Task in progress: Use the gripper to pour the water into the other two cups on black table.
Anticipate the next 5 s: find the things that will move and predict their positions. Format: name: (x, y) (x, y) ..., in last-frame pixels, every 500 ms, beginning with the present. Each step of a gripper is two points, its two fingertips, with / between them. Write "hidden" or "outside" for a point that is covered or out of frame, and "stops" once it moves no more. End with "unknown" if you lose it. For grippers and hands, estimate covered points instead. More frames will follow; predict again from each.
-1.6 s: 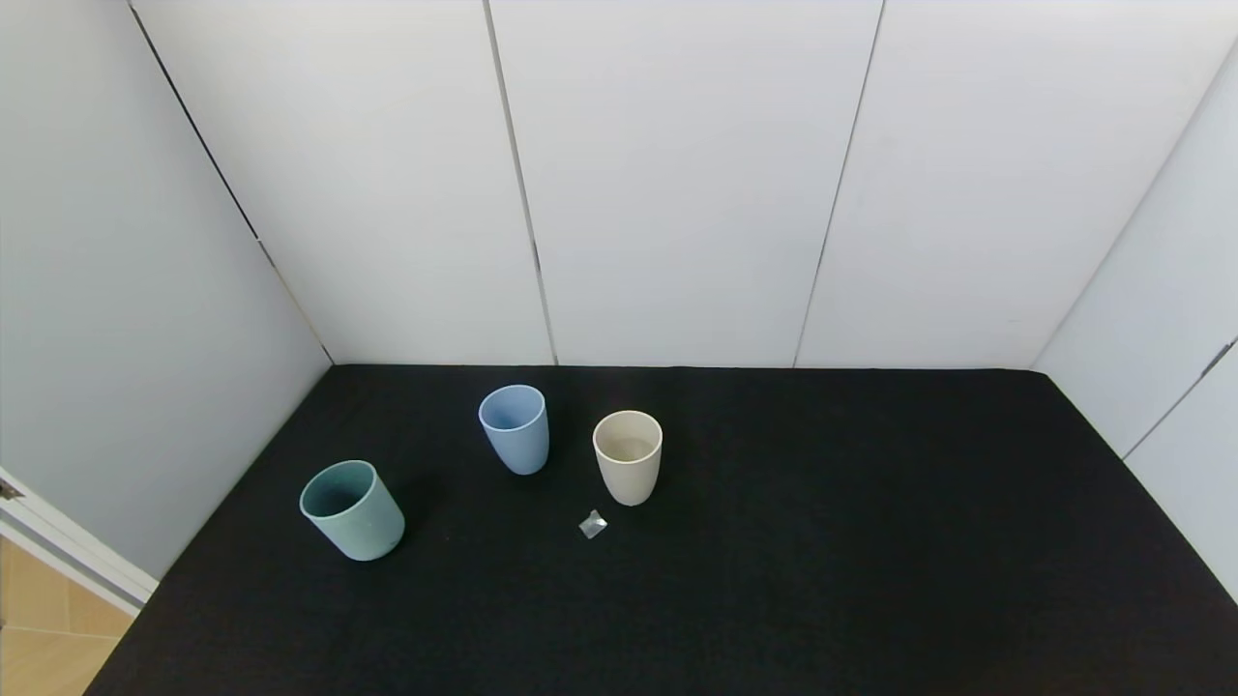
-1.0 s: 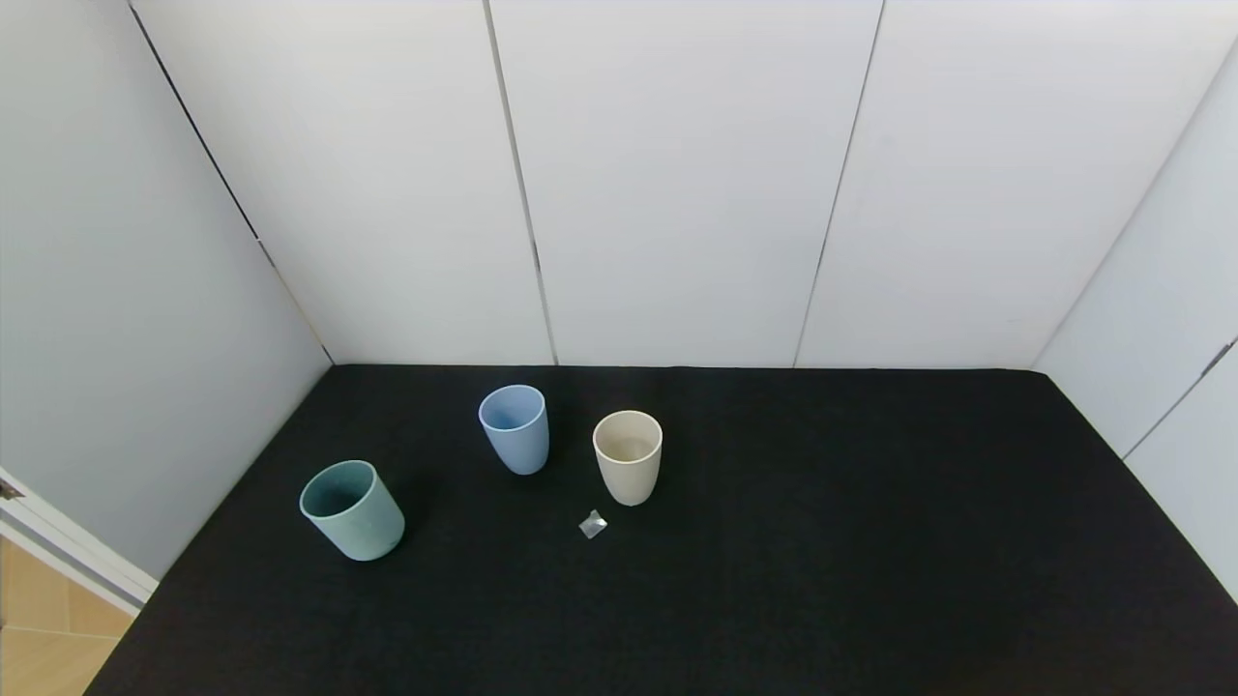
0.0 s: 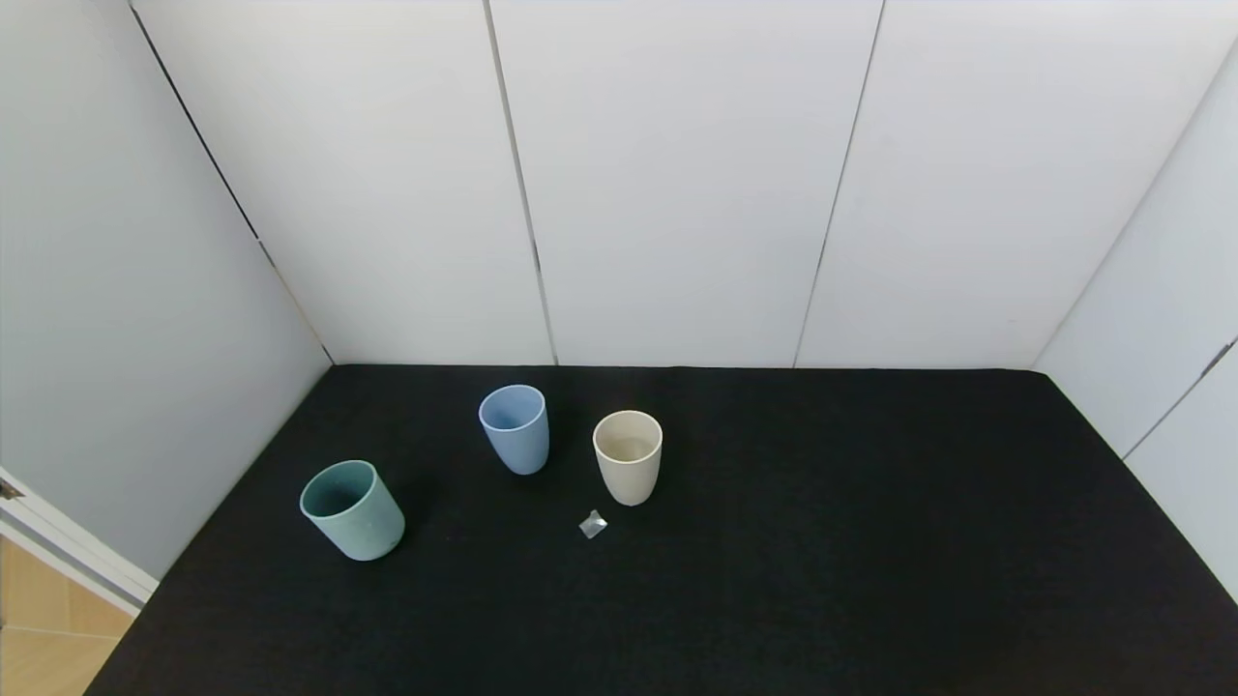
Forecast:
robot's left gripper: outside (123, 534)/(225, 607) (359, 489)/(443, 546) (475, 494)/(549, 548) (527, 497)/(596, 550) (558, 484)/(624, 529) (576, 474)/(640, 514) (582, 454)/(647, 490) (591, 444)/(656, 477) (597, 438)/(661, 471) (602, 432)/(662, 462)

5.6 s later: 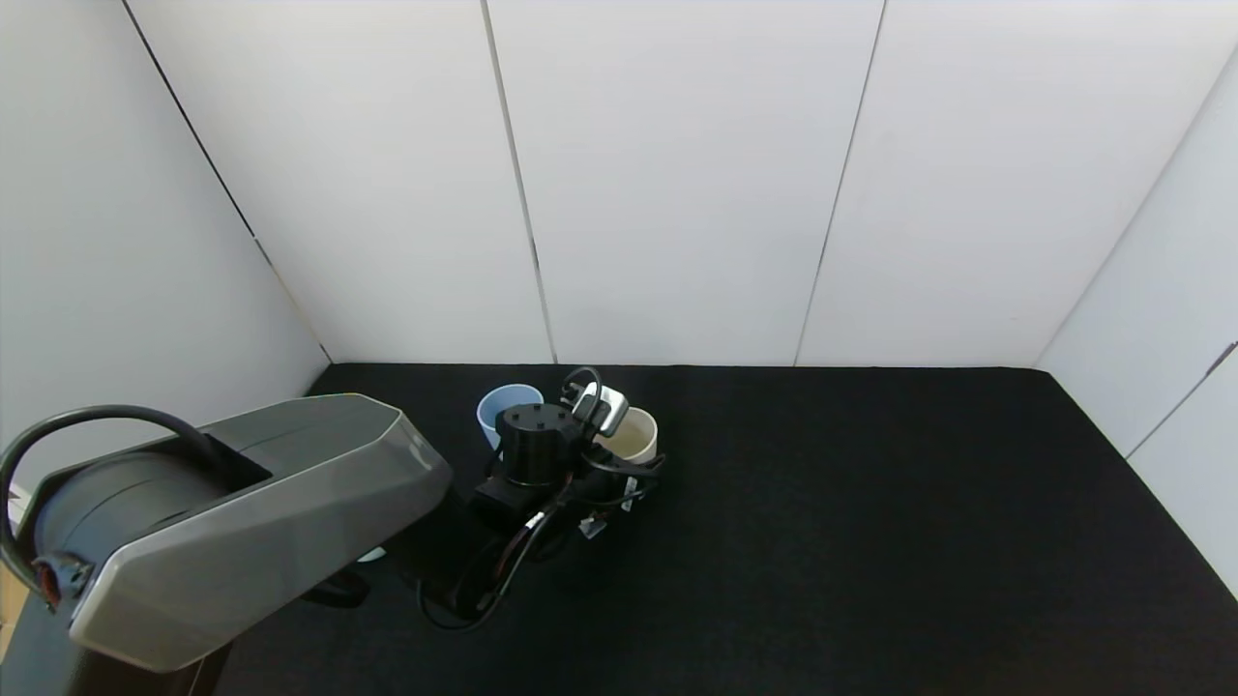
beige cup: (623, 454) (614, 435) (606, 416) (529, 380) (390, 367) (256, 383) (183, 434) (187, 453) (202, 468) (216, 479) (222, 478)
robot's left gripper: (607, 435)/(655, 458) (606, 425)/(655, 448) (588, 395)/(641, 419) (518, 360)/(578, 383) (372, 347)/(438, 365) (238, 365)/(311, 377) (163, 415)/(242, 430) (171, 453)/(247, 477) (192, 463)/(262, 492) (209, 452)/(273, 487) (212, 454)/(271, 495)

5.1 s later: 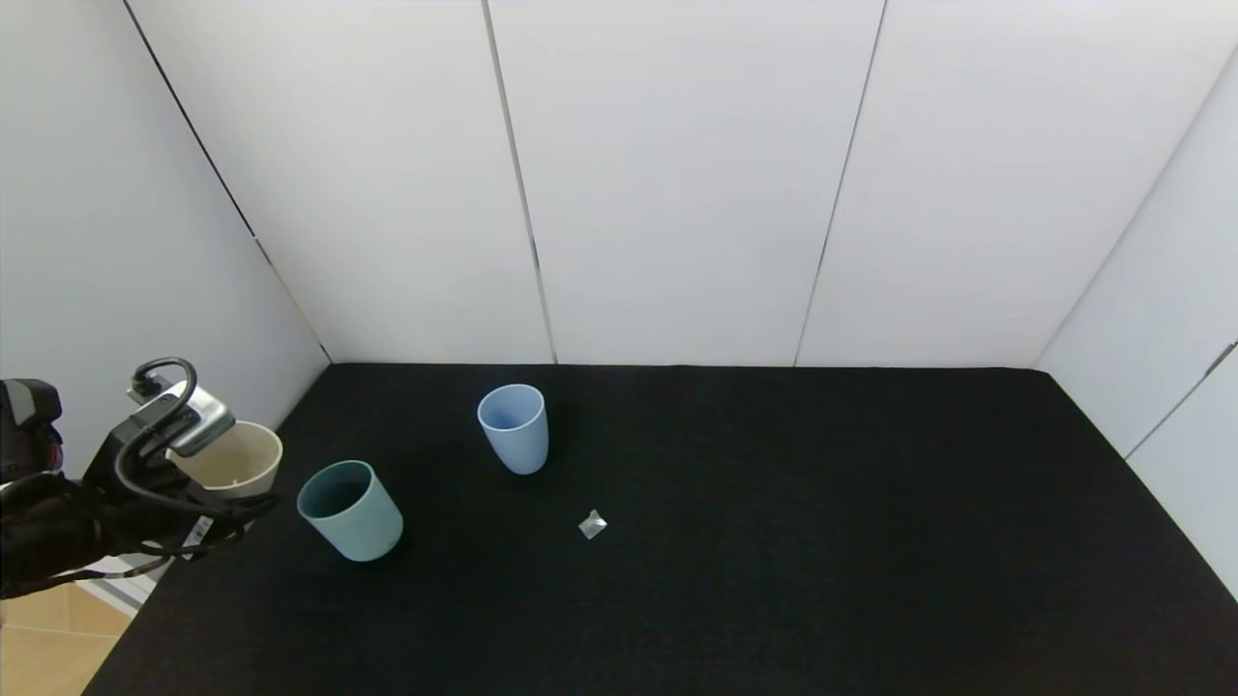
robot's left gripper: (212, 453)/(271, 495) (206, 452)/(262, 498) (207, 448)/(259, 498) (209, 440)/(258, 493) (212, 432)/(258, 489) (206, 422)/(247, 483) (213, 416)/(251, 478) (219, 416)/(256, 478) (219, 416)/(256, 479) (219, 420)/(256, 483) (216, 421)/(267, 475)

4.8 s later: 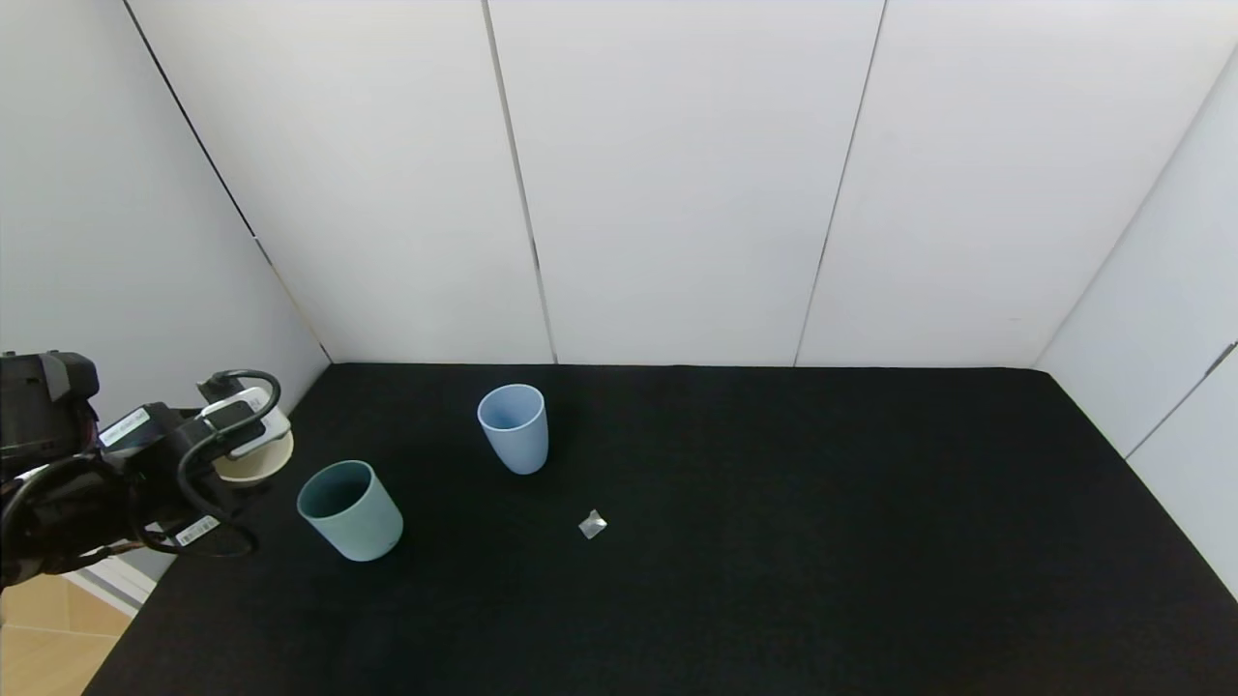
beige cup: (230, 462) (250, 433) (295, 389) (371, 368) (424, 368) (446, 372) (452, 369) (449, 369) (442, 368) (435, 357) (433, 346)
robot's left gripper: (214, 424)/(260, 482) (225, 404)/(280, 455) (271, 351)/(323, 404) (352, 337)/(399, 388) (407, 338)/(448, 387) (419, 346)/(456, 394) (434, 342)/(467, 393) (435, 340)/(463, 392) (427, 333)/(450, 389) (421, 322)/(443, 379) (420, 310)/(441, 368)

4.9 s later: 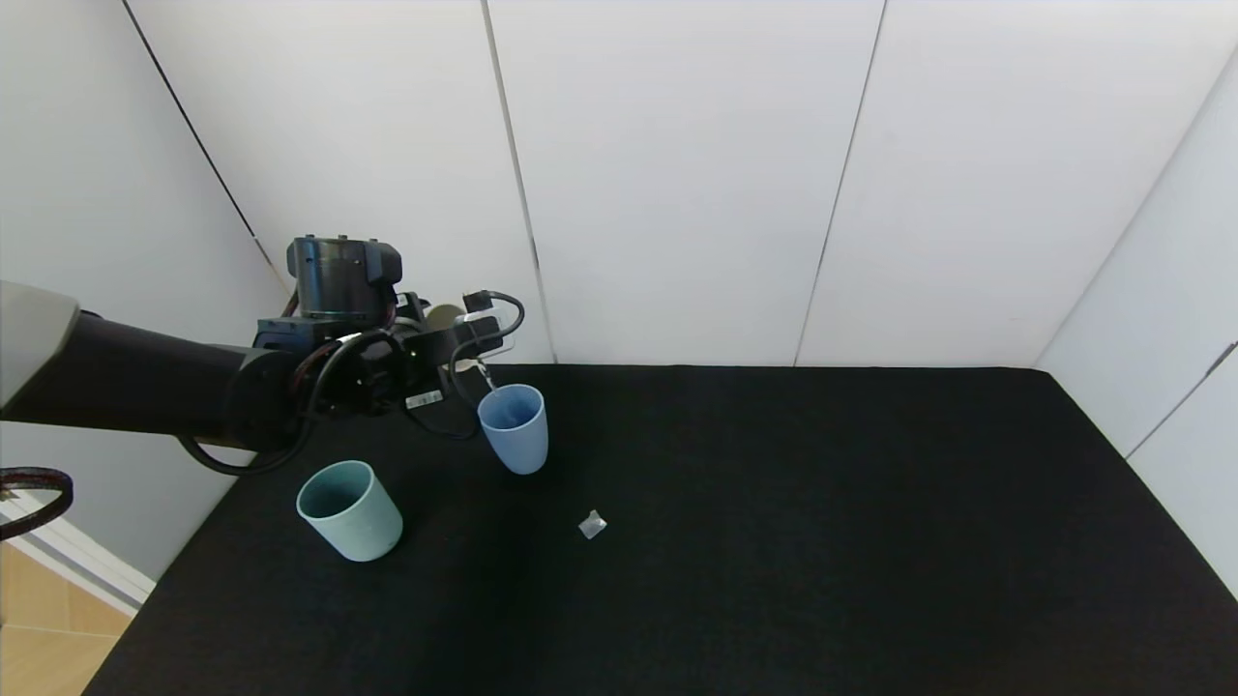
beige cup: (433, 346) (430, 342) (431, 346) (438, 351) (449, 349) (473, 362) (497, 375) (598, 451) (663, 497) (707, 491) (721, 484)
robot's left gripper: (420, 311)/(441, 369) (418, 305)/(438, 364) (418, 311)/(439, 369) (419, 326)/(453, 378) (417, 309)/(466, 354) (435, 286)/(493, 326) (476, 352)/(539, 386) (575, 426)/(636, 465) (638, 468)/(693, 506) (679, 465)/(734, 497) (695, 461)/(750, 487)

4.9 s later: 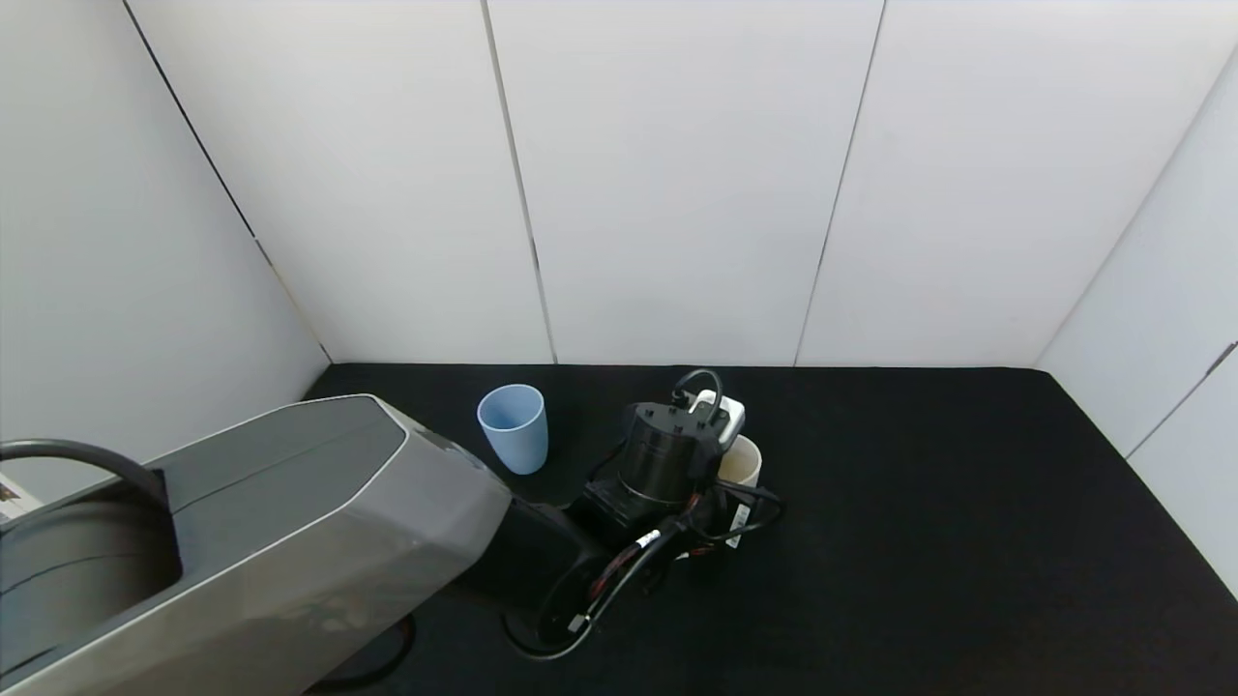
robot's left gripper: (694, 461)/(749, 489) (690, 457)/(743, 481) (681, 458)/(738, 483) (678, 453)/(745, 483) (675, 437)/(750, 470) (643, 410)/(730, 445) (575, 400)/(675, 438) (474, 417)/(588, 463) (292, 436)/(413, 473) (75, 544)/(218, 567) outside

